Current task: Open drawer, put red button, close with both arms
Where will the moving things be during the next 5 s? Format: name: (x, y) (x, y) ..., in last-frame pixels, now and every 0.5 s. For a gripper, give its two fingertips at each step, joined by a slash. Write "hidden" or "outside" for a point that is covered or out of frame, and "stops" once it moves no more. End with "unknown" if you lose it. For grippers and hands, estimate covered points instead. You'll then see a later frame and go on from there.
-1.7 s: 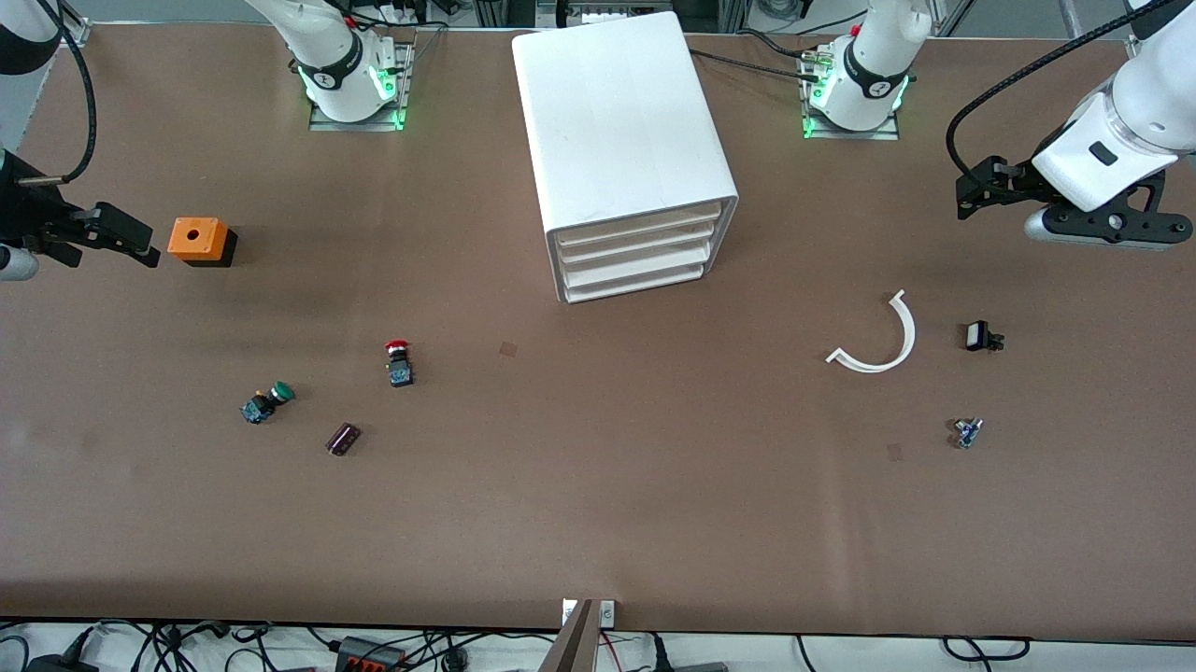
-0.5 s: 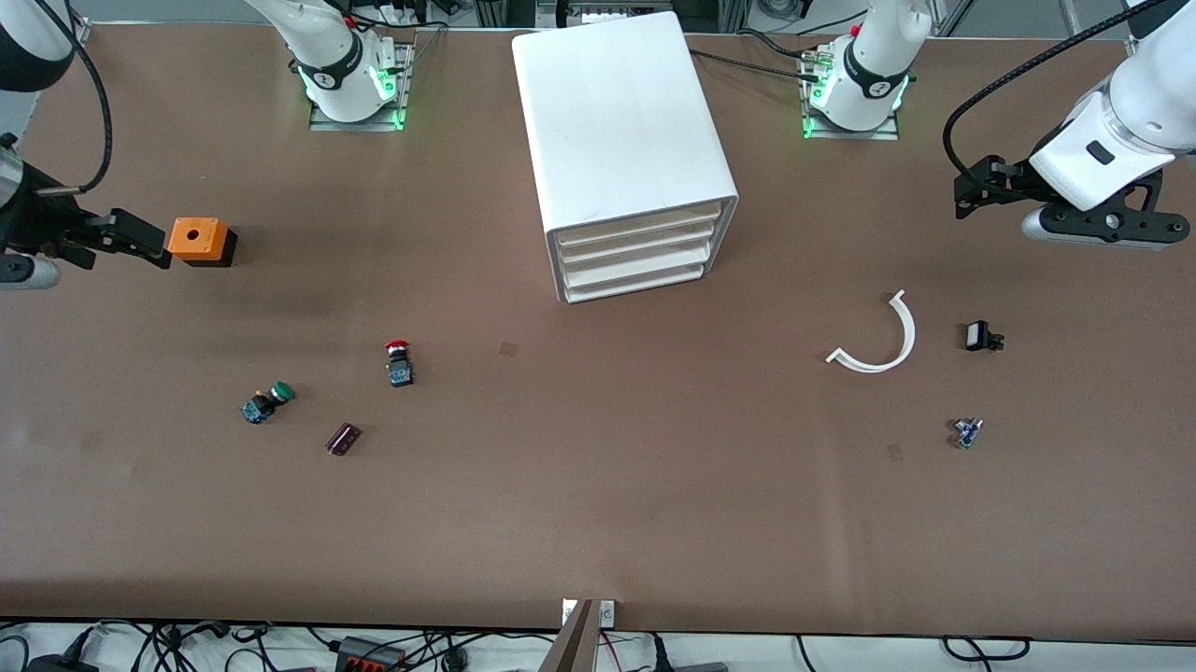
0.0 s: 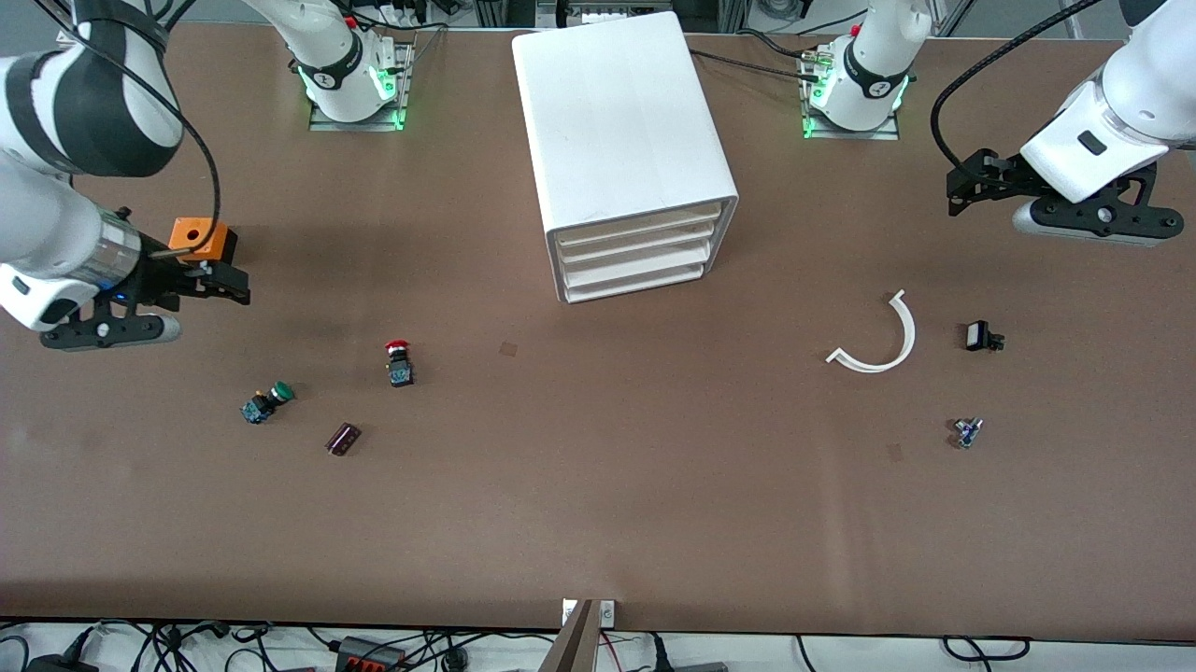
red push button: (398, 362) (398, 362) (398, 362) (398, 362) (398, 362) (398, 364) (396, 375) (395, 385) hidden hidden (557, 362)
white drawer: (626, 161) (626, 161) (626, 161) (626, 161) (626, 161) (626, 161) (626, 161) (626, 161) (631, 196) (641, 247) (648, 273)
robot's left gripper: (952, 210)/(1029, 218) (910, 218)/(981, 229) (777, 228)/(835, 248) (667, 257)/(709, 269) (638, 277)/(661, 296) (653, 273)/(667, 292) (660, 255)/(668, 273) (655, 239)/(657, 251) (656, 262)/(657, 267) (675, 312)/(676, 317) (683, 338)/(688, 358)
robot's right gripper: (177, 304)/(242, 298) (228, 324)/(289, 315) (291, 350)/(346, 338) (343, 370)/(393, 357) (364, 374)/(411, 360) (374, 376)/(408, 367) (381, 380)/(402, 375) (379, 410)/(403, 402) (419, 411)/(444, 400) (449, 409)/(474, 397) (541, 379)/(565, 365)

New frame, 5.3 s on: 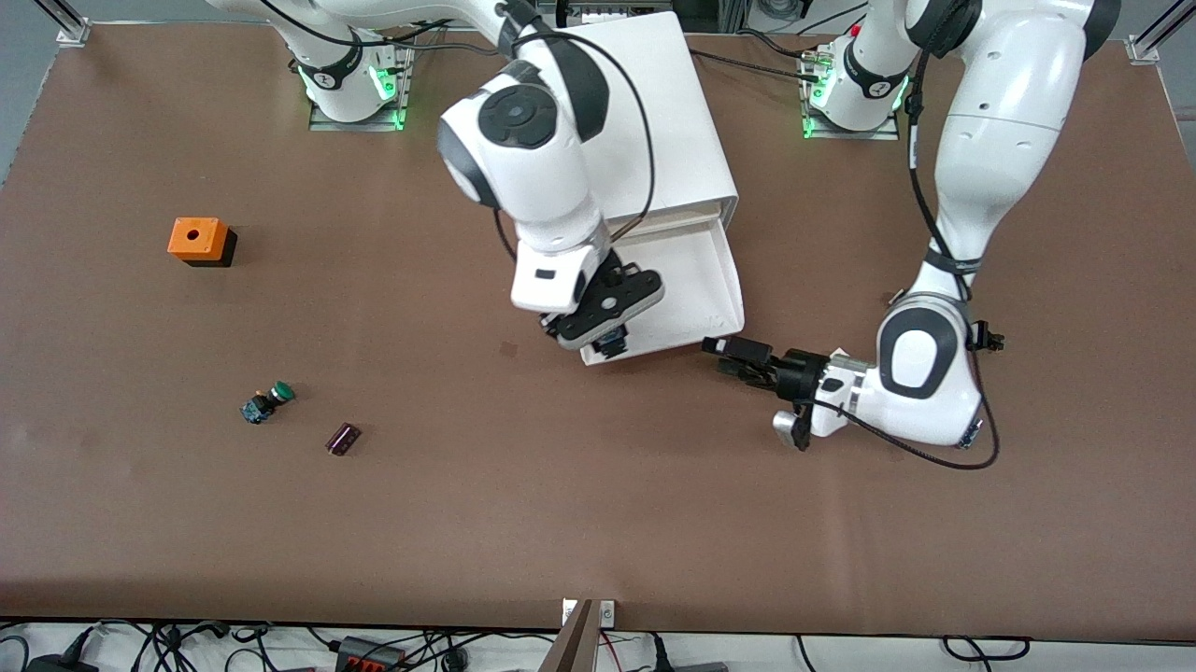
red push button: (609, 334) (656, 311) (652, 301) hidden hidden (645, 302) (645, 302) hidden hidden hidden hidden
white drawer: (648, 273) (648, 273) (648, 273) (648, 273) (648, 273) (648, 273) (648, 273) (642, 243) (634, 200) (626, 161) (626, 161)
robot's left gripper: (701, 344)/(715, 364) (785, 355)/(818, 375) (817, 358)/(868, 369) (816, 369)/(870, 376) (818, 376)/(872, 383) (794, 424)/(848, 423) (704, 408)/(755, 396) (639, 381)/(688, 371) (615, 324)/(664, 316) (606, 273)/(655, 265) (600, 264)/(649, 257)
robot's right gripper: (593, 349)/(617, 335) (644, 325)/(667, 312) (637, 312)/(660, 301) (635, 315)/(657, 305) (628, 318)/(680, 297) (513, 371)/(579, 360) (387, 394)/(458, 394) (266, 381)/(337, 382) (152, 351)/(221, 361) (60, 305)/(129, 315) (53, 278)/(127, 285)

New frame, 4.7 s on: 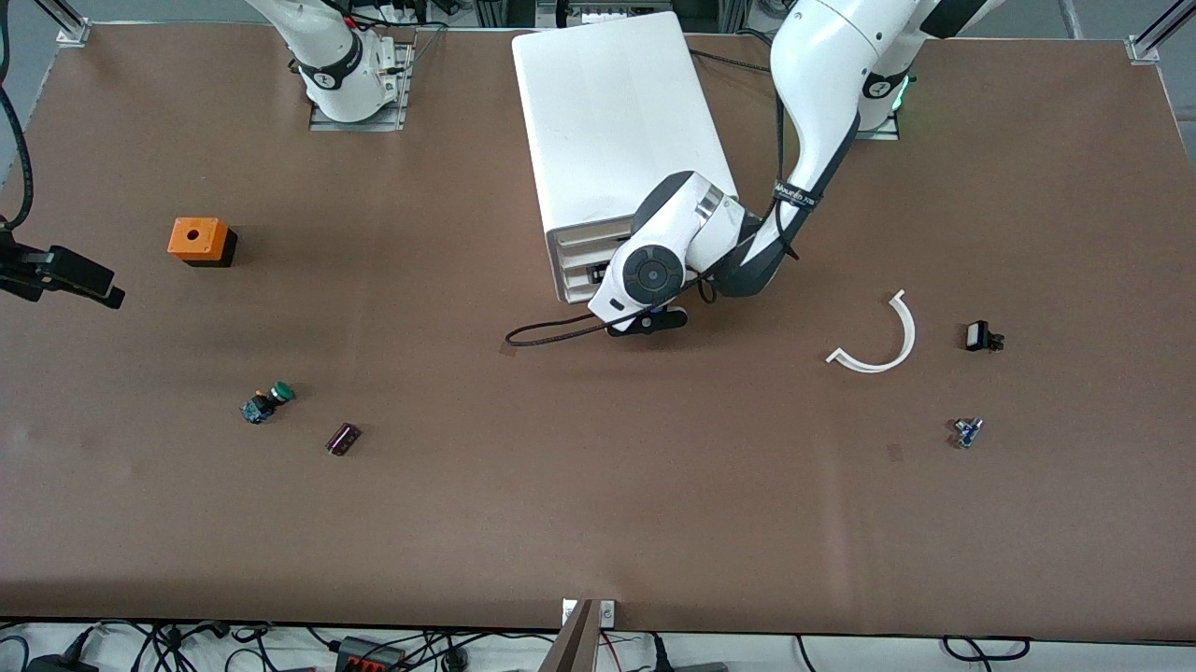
robot's left gripper: (604, 269)/(653, 262) (600, 264)/(649, 257) (636, 325)/(691, 315) (784, 323)/(848, 322) (927, 272)/(999, 282) (948, 249)/(1021, 262) stops
robot's right gripper: (44, 294)/(118, 301) (68, 269)/(140, 276) (85, 254)/(155, 259) (76, 254)/(148, 258) (77, 254)/(149, 258) (82, 254)/(154, 258) (80, 250)/(152, 254) (82, 247)/(153, 250) (83, 238)/(153, 243) stops

